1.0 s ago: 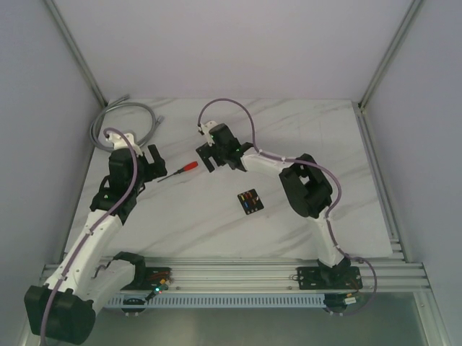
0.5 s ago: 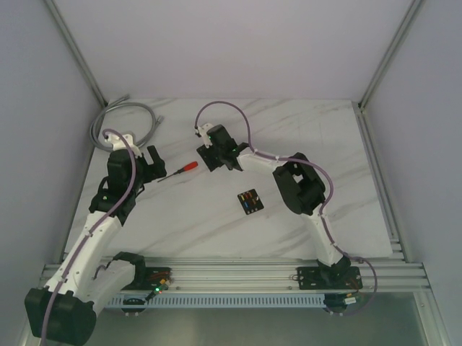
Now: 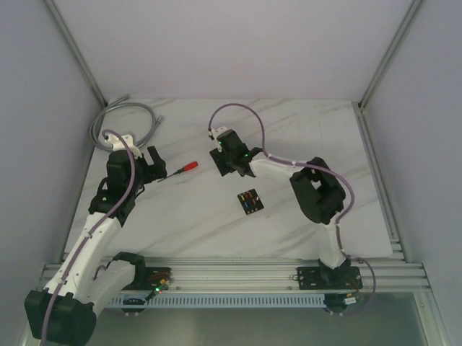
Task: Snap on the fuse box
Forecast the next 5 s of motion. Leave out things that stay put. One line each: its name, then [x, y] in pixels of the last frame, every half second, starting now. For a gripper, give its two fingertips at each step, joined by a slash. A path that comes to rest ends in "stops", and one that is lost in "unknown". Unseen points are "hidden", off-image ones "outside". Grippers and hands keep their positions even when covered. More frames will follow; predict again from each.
robot's right gripper: [222, 168]/[233, 161] [244, 184]/[257, 179] [244, 197]/[258, 194] [242, 202]/[256, 198] [241, 204]/[260, 198] [240, 199]/[254, 193] [241, 198]/[249, 194] [239, 199]/[249, 194] [243, 199]/[253, 194] [244, 203]/[252, 200] [245, 207]/[250, 204]

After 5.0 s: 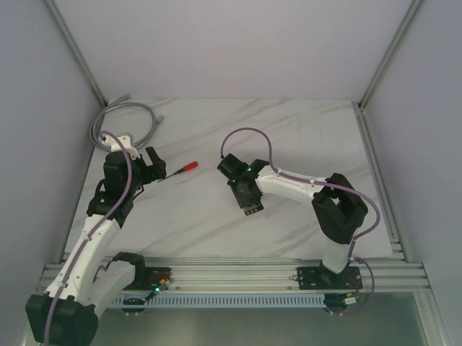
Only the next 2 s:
robot's left gripper: [140, 168]/[164, 162] [141, 168]/[165, 162] [142, 174]/[163, 163] [123, 178]/[144, 167] [128, 177]/[151, 171]
robot's right gripper: [245, 207]/[250, 204] [244, 207]/[249, 204] [278, 165]/[298, 164] [315, 169]/[339, 175] [320, 166]/[343, 172]

